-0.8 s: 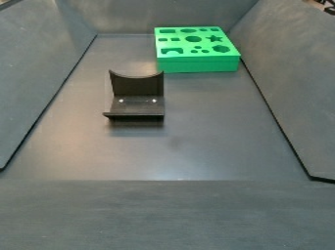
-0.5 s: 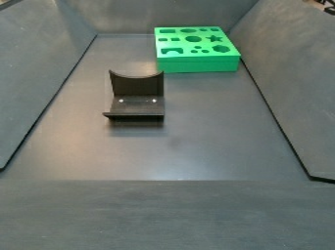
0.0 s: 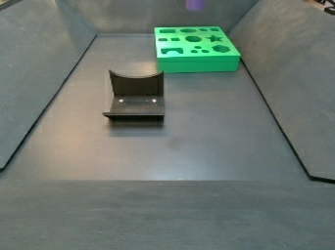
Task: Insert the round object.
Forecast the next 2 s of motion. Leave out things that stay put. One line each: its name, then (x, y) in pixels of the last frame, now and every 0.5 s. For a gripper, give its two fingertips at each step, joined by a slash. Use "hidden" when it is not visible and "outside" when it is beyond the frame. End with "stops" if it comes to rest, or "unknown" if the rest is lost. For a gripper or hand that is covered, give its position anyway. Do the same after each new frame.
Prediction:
purple cylinder: (195, 0) (197, 5) (197, 17) (194, 23) (197, 30)
robot gripper: outside (187, 2)/(208, 2) (188, 14)/(208, 14) (184, 20)/(204, 20) (188, 27)/(207, 27)

